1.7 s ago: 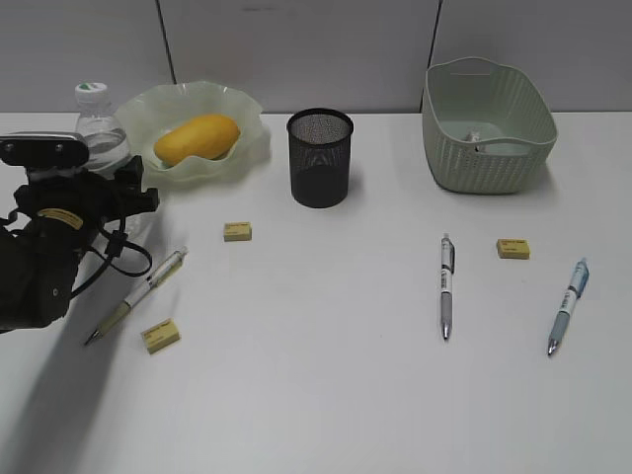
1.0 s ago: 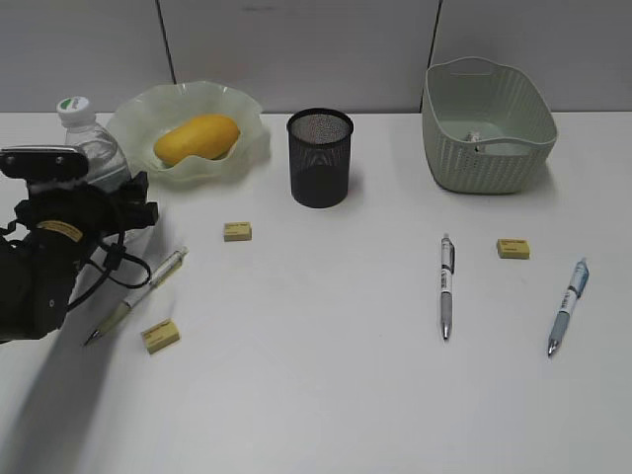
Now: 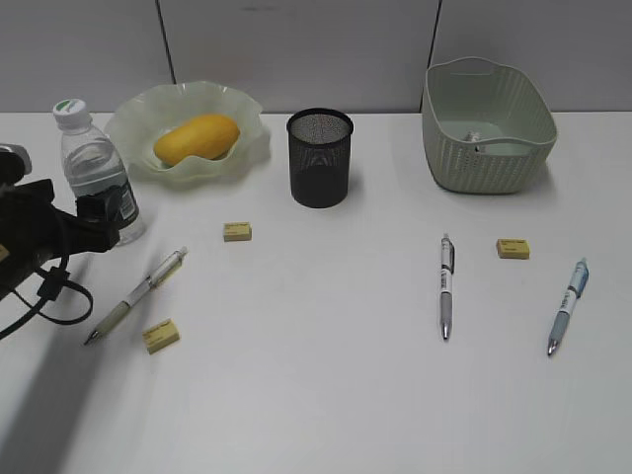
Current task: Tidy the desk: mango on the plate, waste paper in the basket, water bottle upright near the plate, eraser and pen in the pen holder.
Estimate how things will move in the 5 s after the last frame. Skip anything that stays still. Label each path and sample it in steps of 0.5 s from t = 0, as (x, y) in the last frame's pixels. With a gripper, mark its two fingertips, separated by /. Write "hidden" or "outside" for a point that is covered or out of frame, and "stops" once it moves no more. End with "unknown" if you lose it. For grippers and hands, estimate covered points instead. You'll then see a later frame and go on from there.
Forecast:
robot's left gripper: (57, 192)/(118, 197) (40, 208)/(99, 217) outside/(34, 255) outside outside stops

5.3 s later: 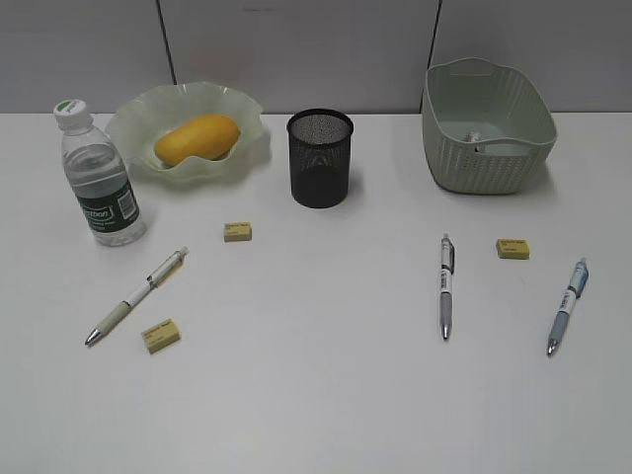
blue and white pen: (568, 307) (568, 307) (568, 307) (568, 307) (568, 307) (568, 307) (569, 308) (578, 300) (577, 182) (493, 45) (389, 7)
robot's right gripper: outside outside (629, 265)/outside (553, 281)/(613, 289) (565, 302)/(620, 315) (560, 299)/(611, 316) (561, 304)/(592, 314) (573, 308)/(585, 311) (592, 196)/(605, 199) outside outside

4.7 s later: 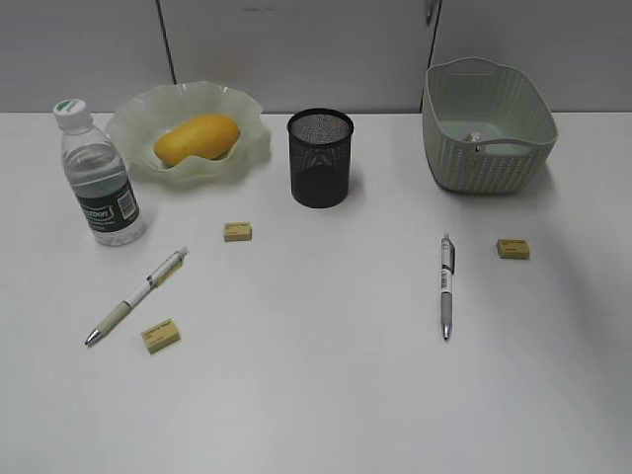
blue and white pen: (430, 4) (358, 9) (326, 49) (320, 111) (326, 143) stops
robot's right gripper: outside outside (317, 52)/(327, 51) (311, 103)/(324, 101) (297, 85)/(340, 78) (339, 147)/(387, 136) (385, 225)/(435, 209) (421, 235)/(473, 213) (467, 256)/(523, 231) (526, 327)/(585, 297) (586, 345)/outside

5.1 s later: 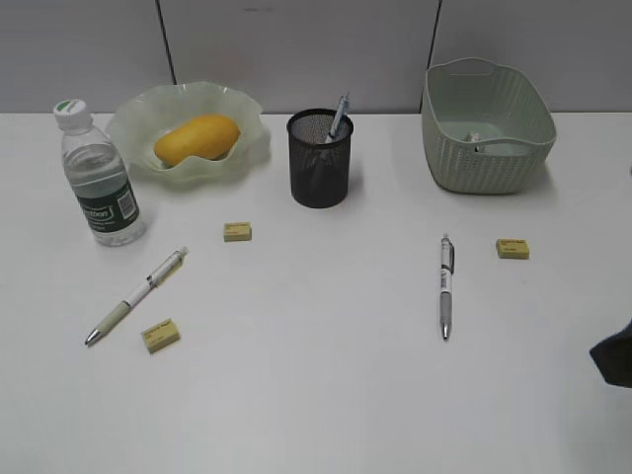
robot's left gripper: outside outside outside outside outside outside outside/(32, 238) (72, 235)/(113, 248) (93, 273)/(128, 289) (117, 277)/(150, 292) (130, 279)/(159, 293)
robot's right gripper: (601, 354)/outside outside outside outside stops

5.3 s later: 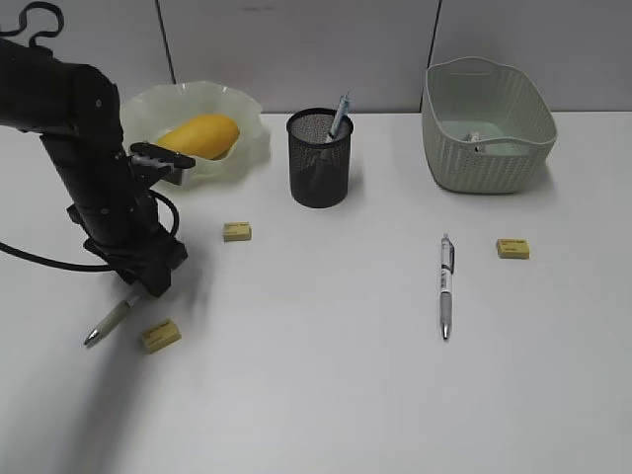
beige and white pen: (137, 295) (133, 291) (174, 197) (216, 102) (263, 41) (301, 48) (313, 83) (325, 132) (326, 138) stops
robot's left gripper: (137, 277)/(160, 288) (137, 286)/(147, 290) (133, 286)/(142, 290) (196, 118)/(205, 119) (257, 10)/(266, 7) (303, 31)/(312, 30) (312, 79)/(321, 79) (305, 76)/(336, 76) (301, 85)/(333, 90) (231, 164)/(265, 174) (196, 128)/(244, 138)

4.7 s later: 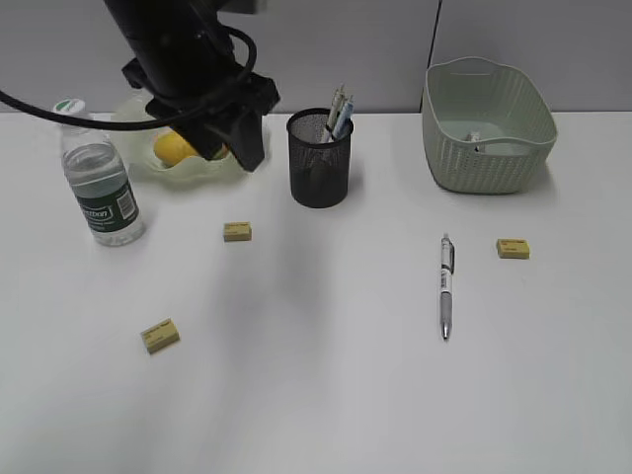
robot's left gripper: (216, 155)/(252, 165) (174, 130)/(228, 141) (65, 172)/(126, 189) outside outside stops
robot's right gripper: outside outside outside outside outside outside outside outside outside (545, 306)/(615, 291) (433, 271)/(493, 264)

